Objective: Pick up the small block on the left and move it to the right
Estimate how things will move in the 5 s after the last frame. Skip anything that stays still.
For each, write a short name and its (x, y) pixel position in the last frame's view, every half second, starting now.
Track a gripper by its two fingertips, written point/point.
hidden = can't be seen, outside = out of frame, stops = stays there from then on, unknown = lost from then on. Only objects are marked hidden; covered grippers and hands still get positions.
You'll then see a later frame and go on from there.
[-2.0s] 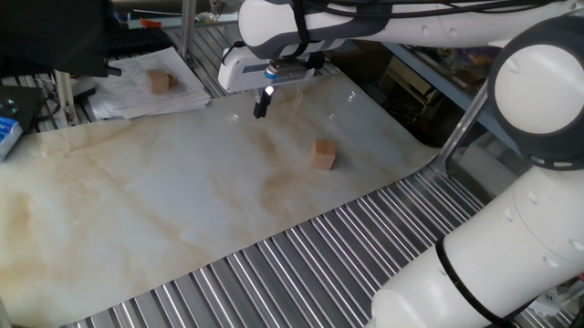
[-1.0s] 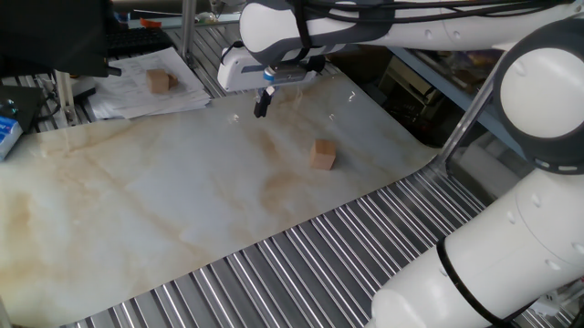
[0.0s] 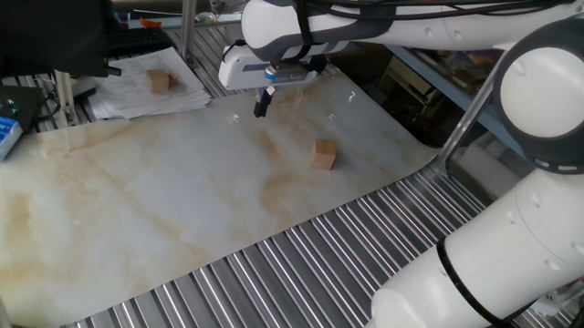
gripper: (259, 115)/(259, 115) (261, 115)/(261, 115) (266, 114)/(266, 114) (276, 113)/(276, 113) (284, 107)/(284, 107) stops

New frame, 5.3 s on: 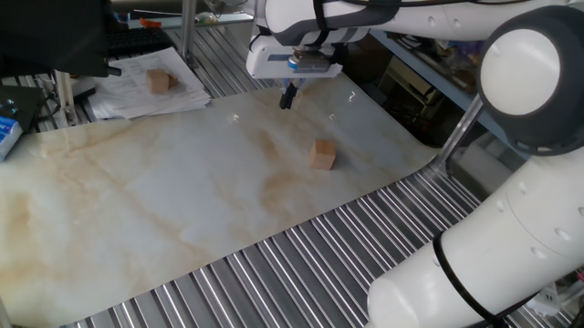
gripper: (285, 107)/(285, 107) (285, 107)/(285, 107) (285, 107)/(285, 107) (285, 107)/(285, 107) (285, 107)/(285, 107) (285, 106)/(285, 106) (284, 105)/(284, 105) (287, 103)/(287, 103) (291, 100)/(291, 100) (297, 101)/(297, 101) (304, 101)/(304, 101)

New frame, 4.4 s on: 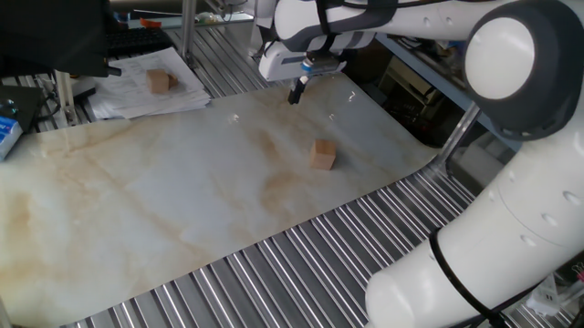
gripper: (293, 102)/(293, 102) (301, 100)/(301, 100) (310, 101)/(310, 101) (321, 98)/(321, 98) (328, 97)/(328, 97) stops

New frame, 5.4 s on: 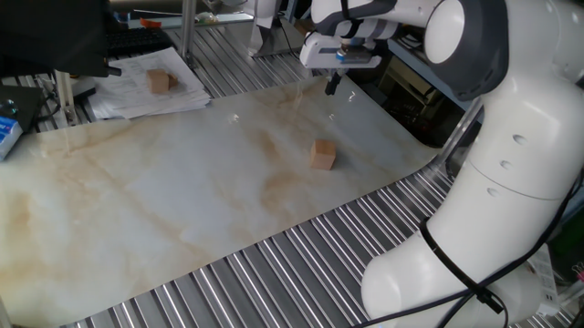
gripper: (329, 94)/(329, 94) (330, 92)/(330, 92) (336, 90)/(336, 90) (341, 92)/(341, 92) (345, 99)/(345, 99) (349, 107)/(349, 107) (350, 109)/(350, 109) (346, 114)/(346, 114) (340, 116)/(340, 116) (334, 117)/(334, 117) (332, 120)/(332, 120)

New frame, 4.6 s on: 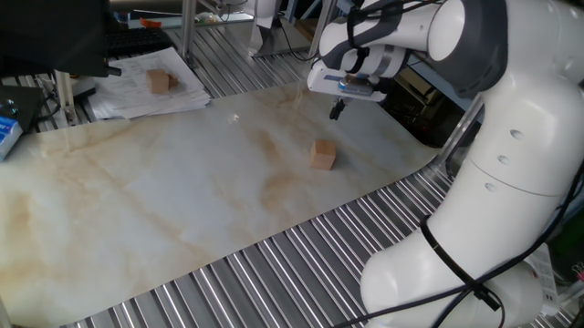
gripper: (333, 118)/(333, 118) (332, 120)/(332, 120) (328, 124)/(328, 124) (329, 125)/(329, 125) (330, 125)/(330, 125) (329, 126)/(329, 126) (330, 127)/(330, 127) (329, 129)/(329, 129) (329, 138)/(329, 138) stops

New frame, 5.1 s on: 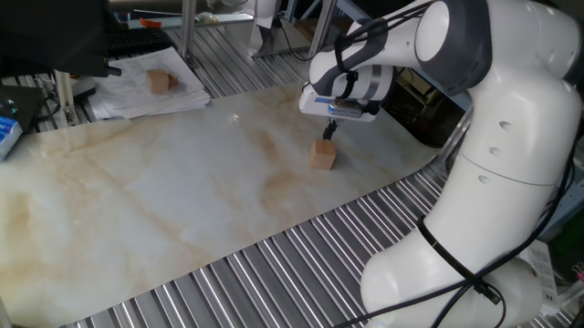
gripper: (326, 139)/(326, 139) (326, 139)/(326, 139) (326, 139)/(326, 139) (326, 139)/(326, 139) (339, 141)/(314, 138) (338, 144)/(310, 139) (338, 147)/(310, 141) (337, 151)/(309, 145) (338, 153)/(310, 148) stops

